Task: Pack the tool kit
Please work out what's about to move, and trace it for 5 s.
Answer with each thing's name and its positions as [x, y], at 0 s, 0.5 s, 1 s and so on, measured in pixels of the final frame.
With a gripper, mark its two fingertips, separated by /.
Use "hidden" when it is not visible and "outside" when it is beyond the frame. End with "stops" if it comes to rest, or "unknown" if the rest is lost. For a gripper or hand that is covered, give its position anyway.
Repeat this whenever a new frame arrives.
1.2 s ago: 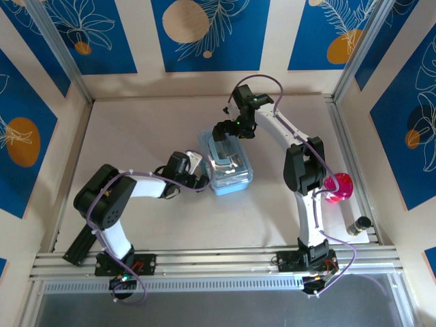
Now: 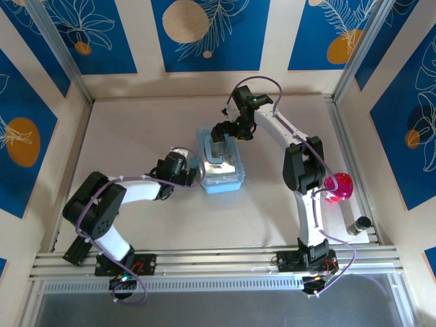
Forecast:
robot's left gripper: [167, 164]/[189, 170] [165, 162]/[187, 168] [170, 156]/[192, 163] [166, 152]/[188, 157] [182, 155]/[194, 155] [191, 161]/[196, 161] [190, 162]/[192, 162] [188, 161]/[194, 160] [189, 157]/[195, 156] [191, 154]/[196, 153] [193, 153]/[198, 151]

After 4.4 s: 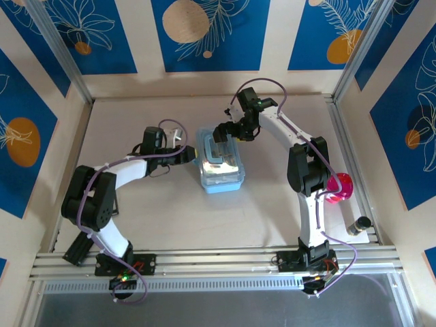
robot's left gripper: [190, 155]/[196, 154] [192, 153]/[197, 152] [194, 153]/[198, 151] [195, 155]/[199, 153] [195, 155]/[199, 154] [198, 153]/[201, 152] [200, 152]/[203, 150] [202, 151]/[204, 149] [197, 150]/[204, 147] [149, 127]/[172, 128] [126, 152]/[150, 151]
robot's right gripper: [216, 143]/[235, 142] [217, 143]/[235, 142] [217, 143]/[235, 142] [217, 143]/[235, 142] [217, 143]/[235, 142] [218, 144]/[237, 142] [219, 143]/[239, 142] [220, 142]/[239, 142] [223, 138]/[242, 140] [256, 127]/[277, 125] [269, 141]/[291, 139]

